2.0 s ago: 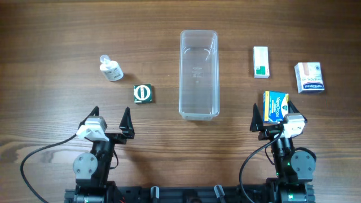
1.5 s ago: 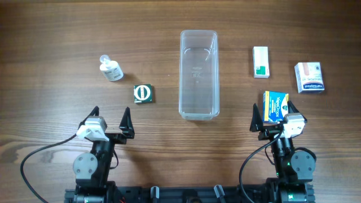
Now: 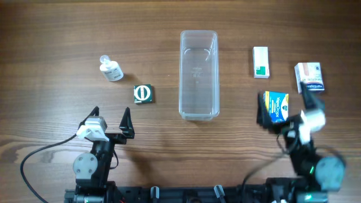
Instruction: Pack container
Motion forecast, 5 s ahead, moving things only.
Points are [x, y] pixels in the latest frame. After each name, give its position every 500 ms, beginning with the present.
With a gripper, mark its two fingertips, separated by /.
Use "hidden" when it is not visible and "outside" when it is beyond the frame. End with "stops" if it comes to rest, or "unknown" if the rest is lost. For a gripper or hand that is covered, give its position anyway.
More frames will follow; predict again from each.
white and blue Hansaplast box: [309, 77] [309, 77] [309, 77] [309, 77] [309, 77] [309, 77] [282, 67] [249, 54] [219, 45] [204, 52] [197, 59]
robot's right gripper: [262, 91]/[301, 79] [259, 50]/[290, 47] [306, 46]/[338, 51] [307, 68]/[337, 66] [298, 79]/[324, 78] [296, 80]/[321, 79] [298, 79]/[318, 79] [291, 47]/[313, 46] [206, 48]/[228, 45] [190, 54]/[210, 54] [187, 61]/[206, 60]

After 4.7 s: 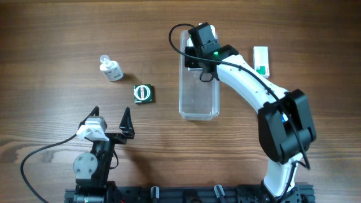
white and blue Hansaplast box: [199, 55] [195, 60] stops
blue and yellow VapoDrops box: [276, 108] [276, 108] hidden [276, 108] [276, 108] [276, 108] [276, 108] [276, 108] [276, 107] [256, 84] [222, 46]
robot's right gripper: [189, 56]/[209, 56] [186, 60]/[206, 60] [186, 53]/[211, 52] [266, 70]/[296, 72] [256, 102]/[283, 105] [269, 99]/[297, 103] [265, 101]/[292, 104] [262, 108]/[288, 112] [265, 106]/[285, 110] [267, 82]/[285, 87] [210, 39]/[230, 39]

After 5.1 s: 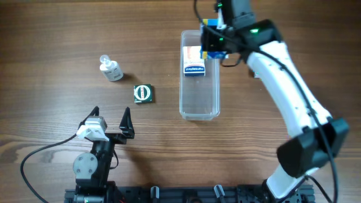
blue and yellow VapoDrops box: [215, 39] [199, 51] [196, 54] stops
slim white and green box: [261, 62] [261, 62] [261, 62] [261, 62] [261, 62] [261, 62] [261, 62] [261, 62] [261, 62] [261, 62] [252, 59]
robot's right gripper: [202, 40]/[221, 40] [189, 51]/[206, 51] [186, 55]/[204, 55] [184, 54]/[205, 55] [186, 49]/[211, 48] [267, 31]/[297, 33] [255, 55]/[278, 54] [251, 62]/[273, 62] [250, 63]/[272, 64] [251, 66]/[270, 67] [254, 66]/[267, 66]

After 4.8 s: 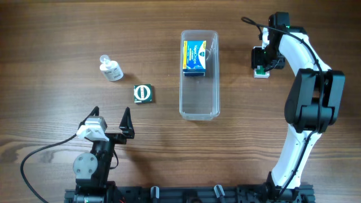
slim white and green box: [261, 62] [239, 54] [218, 47] [200, 43] [196, 54] [194, 58] stops
robot's right gripper: [253, 66]/[268, 66] [255, 67]/[266, 67] [236, 42]/[249, 41] [191, 53]/[204, 52] [190, 59]/[203, 59] [188, 55]/[201, 55] [198, 49]/[211, 48] [213, 73]/[213, 73] [203, 85]/[203, 85] [201, 86]/[201, 86] [197, 80]/[197, 80]

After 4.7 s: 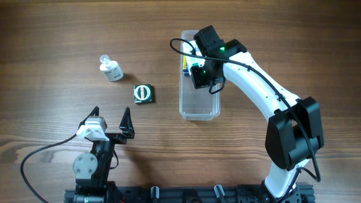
slim white and green box: [194, 58] [194, 56] [192, 54] [192, 52] stops
robot's left gripper: [99, 107]/[127, 108] [99, 107]/[127, 108] [99, 107]/[127, 108] [99, 107]/[127, 108] [99, 107]/[127, 108] [99, 107]/[127, 108] [99, 107]/[127, 108] [99, 107]/[127, 108] [99, 107]/[127, 108] [105, 102]/[133, 108] [126, 71]/[152, 86]
robot's right gripper: [199, 83]/[199, 83] [196, 78]/[196, 78] [194, 76]/[194, 76] [191, 71]/[192, 71] [190, 68]/[190, 68] [189, 69]/[189, 69] [225, 37]/[254, 37] [305, 44]/[334, 58] [298, 49]/[325, 61] [322, 50]/[346, 68] [322, 49]/[345, 68]

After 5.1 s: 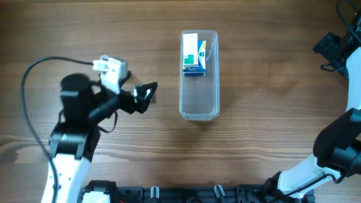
robot's left gripper: [131, 74]/[155, 85] [130, 83]/[157, 79] [129, 98]/[153, 89] [130, 95]/[155, 91] [131, 96]/[155, 94] [131, 97]/[154, 96] [131, 98]/[155, 97] [133, 98]/[157, 97] [135, 97]/[155, 96] [134, 97]/[152, 96] [135, 97]/[151, 96]

